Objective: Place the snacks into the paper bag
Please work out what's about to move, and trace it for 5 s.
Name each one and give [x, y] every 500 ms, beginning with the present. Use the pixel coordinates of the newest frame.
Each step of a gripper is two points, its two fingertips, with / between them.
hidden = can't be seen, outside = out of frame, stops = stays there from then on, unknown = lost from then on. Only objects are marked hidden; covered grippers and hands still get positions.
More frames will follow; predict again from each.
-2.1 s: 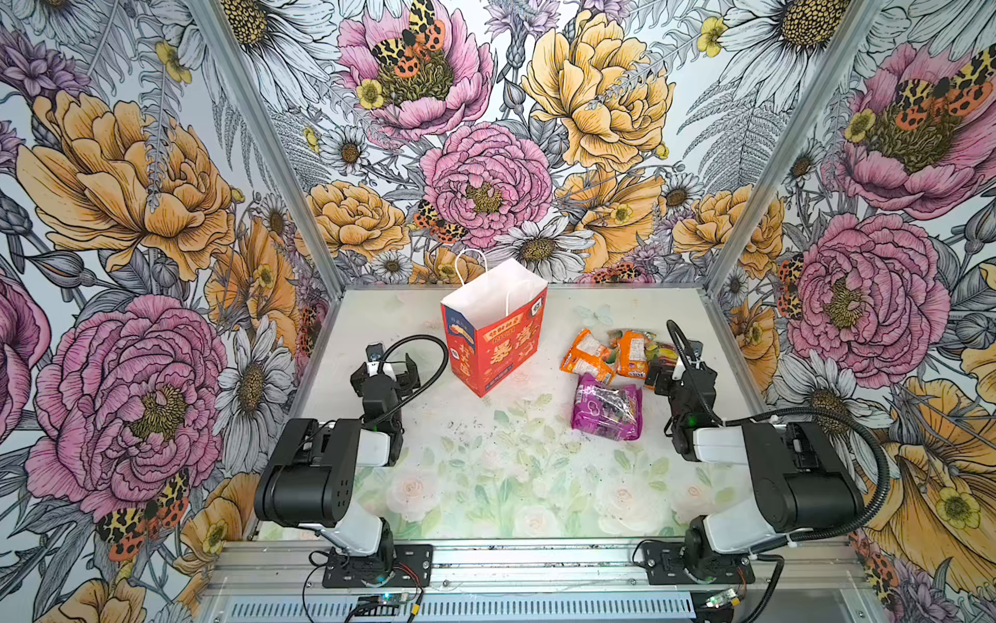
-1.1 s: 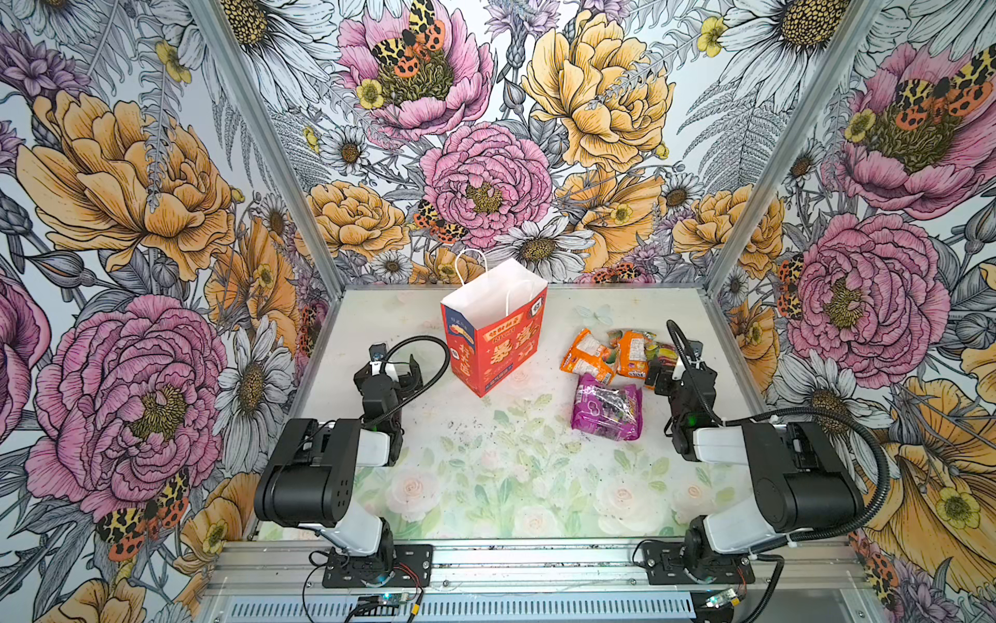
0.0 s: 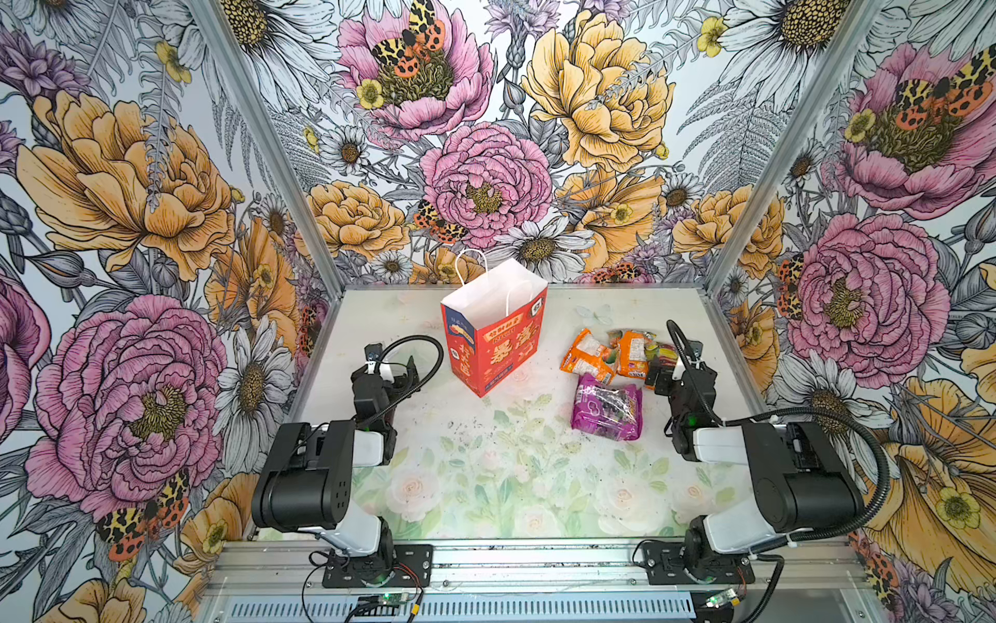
robot's left gripper: [374, 363]/[413, 359] [373, 350]/[411, 346] [376, 345]/[414, 341] [392, 338]/[423, 331] [408, 336]/[434, 327] [422, 337]/[447, 327] [431, 342]/[456, 332] [434, 345]/[459, 335] [436, 351]/[461, 341] [445, 360]/[471, 350] [445, 362]/[471, 351]
robot's right gripper: [655, 357]/[696, 364] [655, 357]/[696, 364] [655, 344]/[697, 349] [648, 324]/[691, 328] [640, 323]/[682, 327] [638, 323]/[679, 327] [637, 325]/[678, 328] [635, 326]/[676, 329] stops

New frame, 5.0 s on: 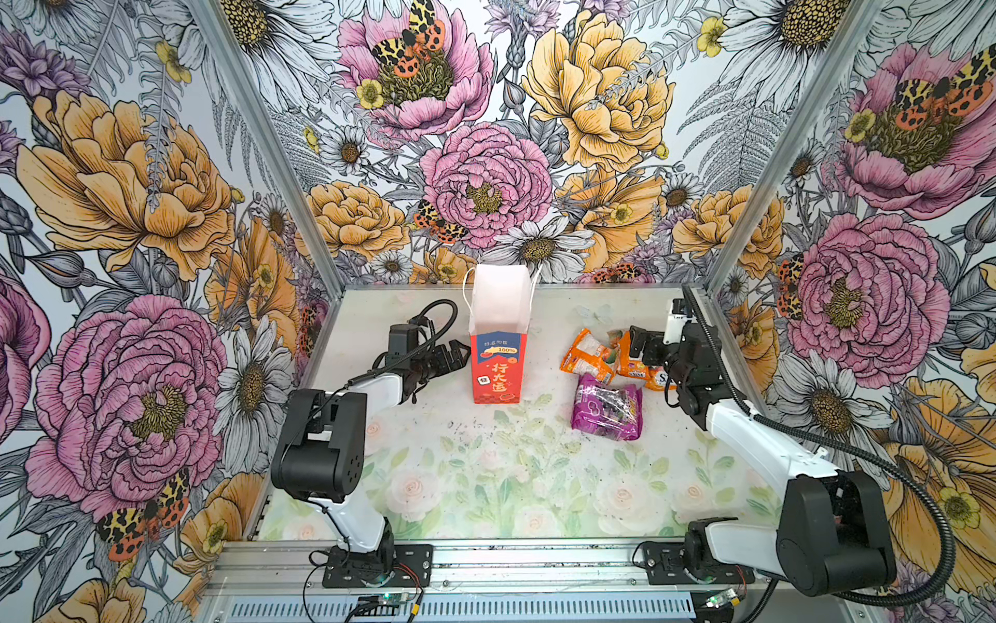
robot's left gripper: [445, 362]/[471, 351] [427, 355]/[455, 343] [408, 343]/[440, 333] [393, 326]/[431, 319] [396, 315]/[435, 309] [421, 308]/[460, 305] [436, 304]/[475, 301] [440, 300]/[480, 296] [447, 299]/[487, 296] stops
robot's right gripper: [630, 328]/[670, 331] [626, 330]/[665, 333] [615, 329]/[652, 332] [609, 326]/[645, 328] [606, 328]/[643, 330] [603, 327]/[640, 328] stops

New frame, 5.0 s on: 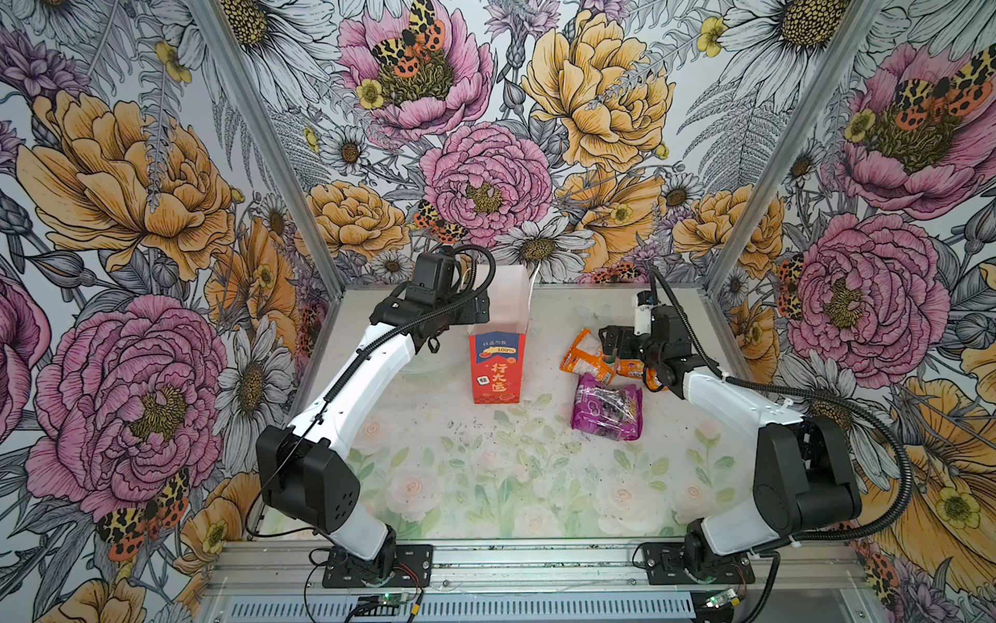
robot's left gripper: [449, 304]/[489, 302] [452, 306]/[487, 304] [455, 307]/[485, 305] [457, 307]/[482, 306] [460, 307]/[478, 306] [462, 307]/[475, 306] [462, 306]/[470, 305] stops

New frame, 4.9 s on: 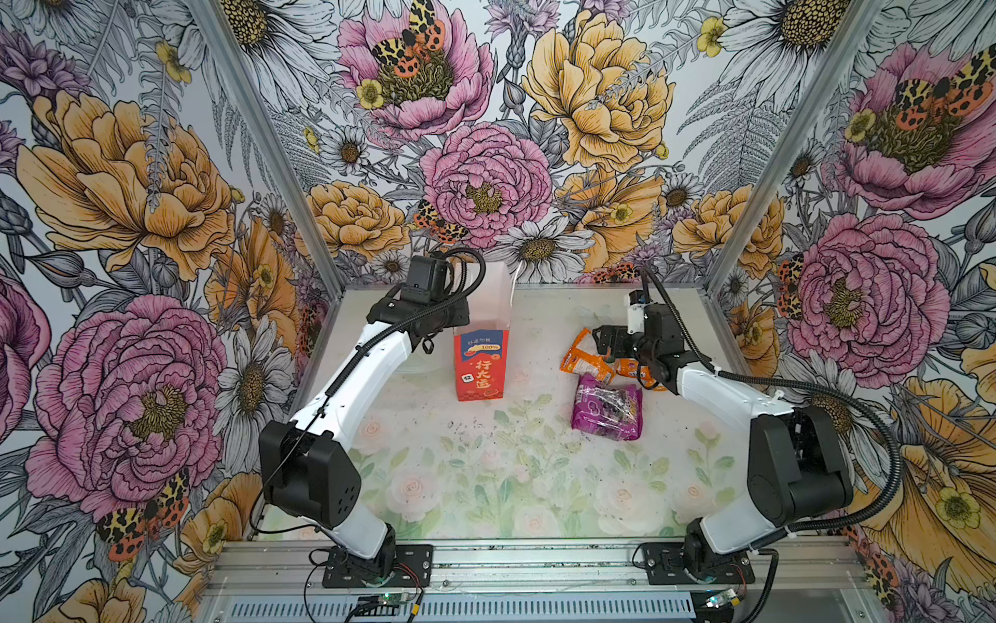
red paper bag: [482, 329] [475, 331] [471, 332] [471, 332] [474, 334] [481, 330] [501, 324] [517, 313] stops
robot's left gripper: [455, 309]/[464, 308] [450, 308]/[462, 307] [448, 309]/[461, 307] [446, 311]/[457, 310] [449, 310]/[449, 310] [455, 309]/[455, 309] [477, 299]/[478, 299] [490, 290]/[490, 290] stops
robot's right gripper: [593, 332]/[627, 333] [591, 331]/[625, 332] [591, 331]/[624, 331] [589, 331]/[622, 331] [588, 332]/[621, 333] [587, 332]/[621, 333] [588, 337]/[621, 338] [591, 343]/[627, 342] [590, 351]/[626, 350] [587, 356]/[621, 357] [588, 368]/[622, 365]

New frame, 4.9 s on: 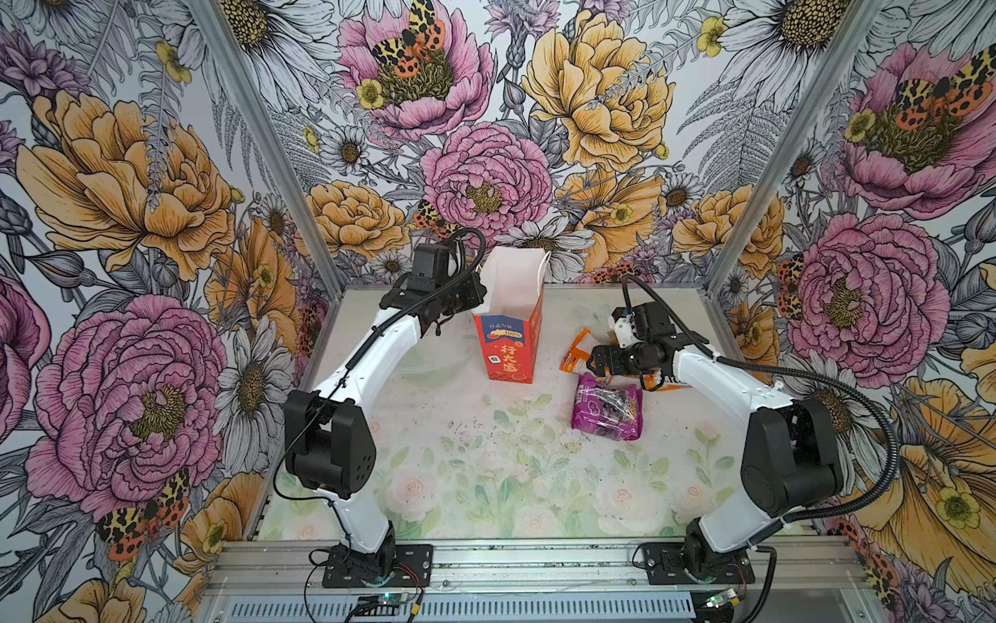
purple snack packet: [607, 408] [607, 408] [607, 408] [607, 408] [607, 408] [606, 408] [604, 408] [604, 408] [605, 406] [604, 385] [604, 351]
robot's right gripper: [587, 365]/[622, 364] [594, 390]/[622, 373] [597, 407]/[619, 382] [596, 420]/[615, 393] [596, 419]/[614, 394] [598, 415]/[611, 396] [601, 407]/[607, 398] [601, 406]/[607, 400] [606, 408]/[611, 405] [602, 380]/[605, 379] [606, 345]/[609, 345]

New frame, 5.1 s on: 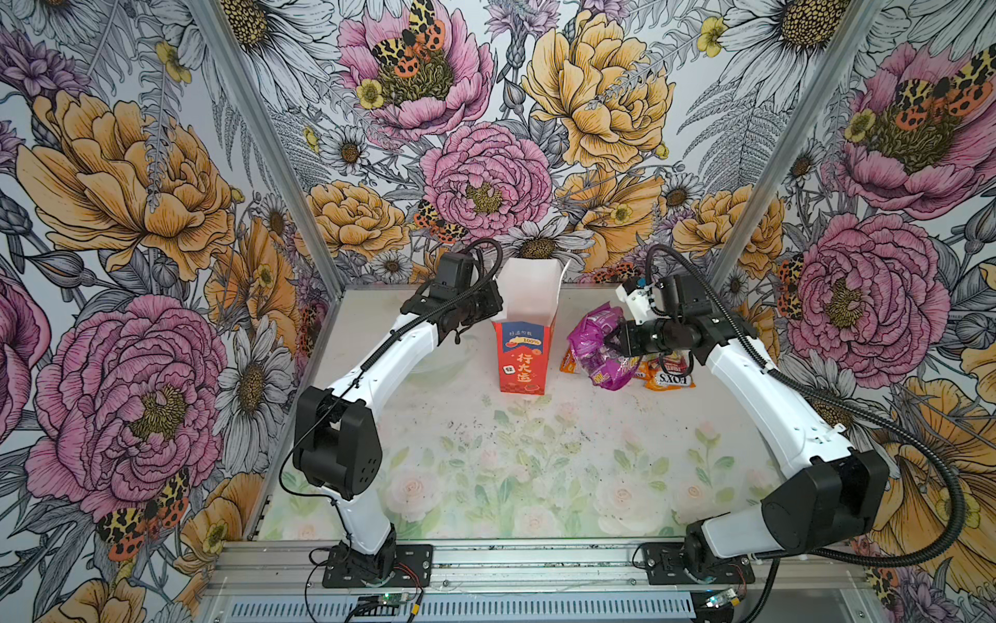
purple snack packet: [604, 346] [609, 260] [561, 227] [551, 219] [540, 236] [534, 252] [534, 261] [536, 270] stops
robot's right gripper: [607, 341]/[609, 341] [620, 253]/[621, 253] [568, 221]/[568, 222] [556, 216]/[556, 216] [546, 230]/[546, 230] [540, 248]/[541, 249] [539, 259]/[539, 259] [539, 266]/[540, 266] stops

